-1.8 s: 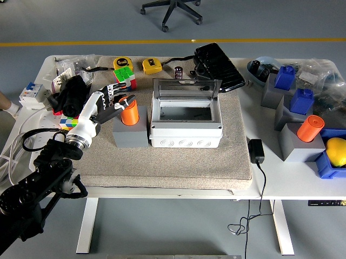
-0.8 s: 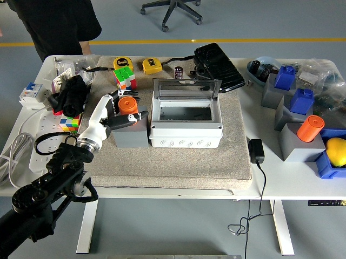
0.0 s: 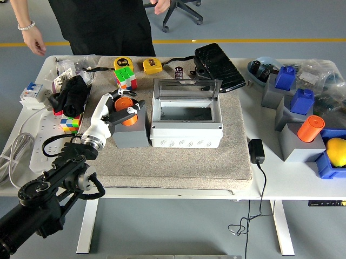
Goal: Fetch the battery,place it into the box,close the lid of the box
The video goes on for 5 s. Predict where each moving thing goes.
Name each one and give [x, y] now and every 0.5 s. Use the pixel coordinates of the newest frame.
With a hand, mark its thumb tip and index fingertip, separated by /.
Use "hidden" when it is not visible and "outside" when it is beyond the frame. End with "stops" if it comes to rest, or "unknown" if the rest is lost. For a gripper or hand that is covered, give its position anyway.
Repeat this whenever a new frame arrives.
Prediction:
orange cylindrical battery: [126, 111] [130, 113] [134, 103] [172, 113] [186, 109] [187, 110] [181, 111] [180, 113] [180, 115] [180, 119] [181, 121]
white and black robot hand: [144, 101]/[136, 95] [145, 98]/[135, 104] [148, 93]/[140, 93] [198, 117]/[188, 113] [211, 121]/[203, 106] [213, 124]/[207, 106] [210, 124]/[203, 107] [210, 123]/[203, 106] [212, 123]/[206, 102] [225, 120]/[218, 97] [231, 108]/[223, 85]
human hand with bracelet on the left: [45, 50]/[44, 56] [67, 31]/[65, 33] [106, 22]/[103, 25] [94, 34]/[92, 39] [95, 35]/[93, 40] [96, 36]/[94, 41] stops
human hand with watch on the right: [152, 3]/[156, 14] [164, 58]/[168, 69] [174, 79]/[181, 93] stops

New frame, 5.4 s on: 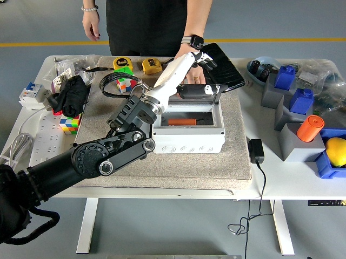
tinted transparent box lid: [188, 94] [188, 94] [189, 111] [189, 115] stops
white and black robot hand: [227, 87]/[217, 66] [212, 104]/[200, 80] [217, 125]/[205, 103] [220, 119]/[208, 100] [176, 89]/[170, 80] [129, 61]/[129, 62] [115, 61]/[116, 61] [103, 59]/[103, 60] [89, 57]/[88, 57] [70, 55]/[70, 56] [33, 46]/[34, 51]
human hand with bracelet on the left: [98, 36]/[96, 42] [98, 36]/[97, 42] [99, 34]/[97, 40] [108, 23]/[107, 27] outside outside outside outside outside outside outside
human hand with watch on the right: [174, 80]/[181, 96] [174, 80]/[181, 96] [176, 80]/[180, 95] [175, 83]/[182, 93] [94, 52]/[93, 55] [13, 20]/[3, 17] outside outside outside outside outside

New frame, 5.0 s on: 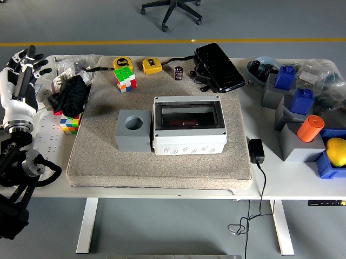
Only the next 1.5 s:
white and black robot hand: [33, 46]/[34, 51] [34, 45]/[35, 50] [101, 76]/[100, 75] [120, 92]/[119, 89]

